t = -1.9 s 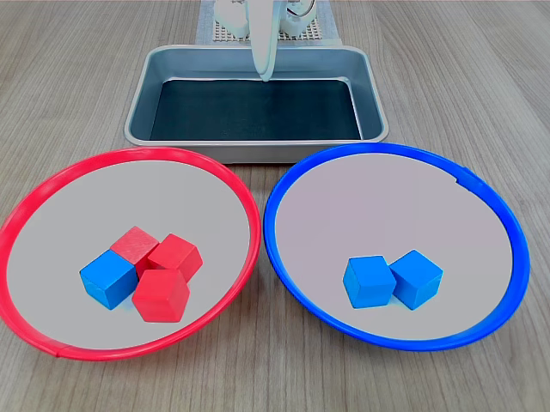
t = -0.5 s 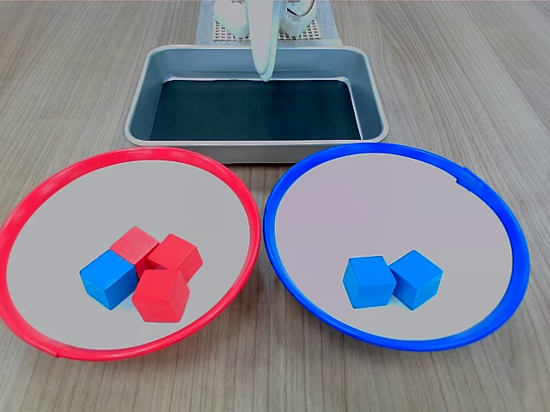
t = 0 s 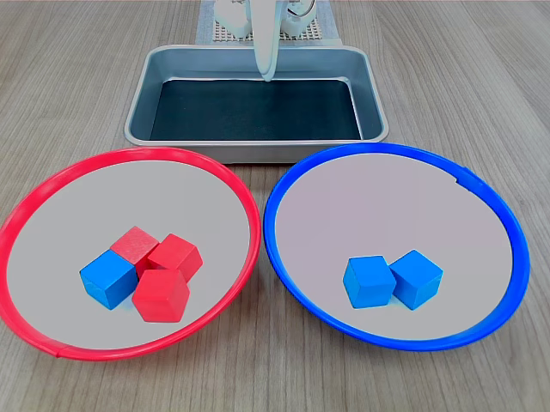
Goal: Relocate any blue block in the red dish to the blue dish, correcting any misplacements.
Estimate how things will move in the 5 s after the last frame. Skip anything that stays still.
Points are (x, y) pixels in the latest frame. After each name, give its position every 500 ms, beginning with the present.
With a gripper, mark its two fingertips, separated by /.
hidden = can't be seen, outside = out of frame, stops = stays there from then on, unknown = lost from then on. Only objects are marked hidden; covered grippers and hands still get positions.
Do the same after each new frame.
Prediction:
blue cube: (108, 279) (108, 279) (108, 279) (108, 279) (108, 279) (108, 279) (107, 278) (107, 277) (108, 278) (105, 275) (105, 260)
white robot gripper: (268, 81)/(264, 75) (264, 79)/(260, 73) outside (70, 163)/(65, 156) (45, 204)/(38, 194) (78, 250)/(58, 226) (120, 269)/(92, 238) (128, 281)/(100, 250) (126, 295)/(97, 261) (115, 300)/(93, 267) (110, 288)/(95, 252)

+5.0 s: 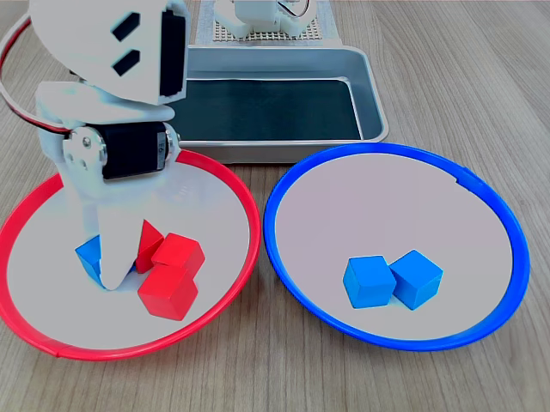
blue cube: (105, 260) (159, 153) (320, 108) (327, 155) (354, 190) (373, 207) (375, 214) (361, 230) (353, 239) stops
white robot gripper: (110, 288)/(95, 252) (161, 183)/(146, 148) (323, 134)/(307, 102) (325, 182)/(318, 148) (353, 216)/(347, 182) (373, 234)/(366, 198) (377, 233)/(369, 199) (373, 205)/(365, 185) (356, 173)/(349, 161) (319, 134)/(315, 125) (283, 94)/(282, 88)

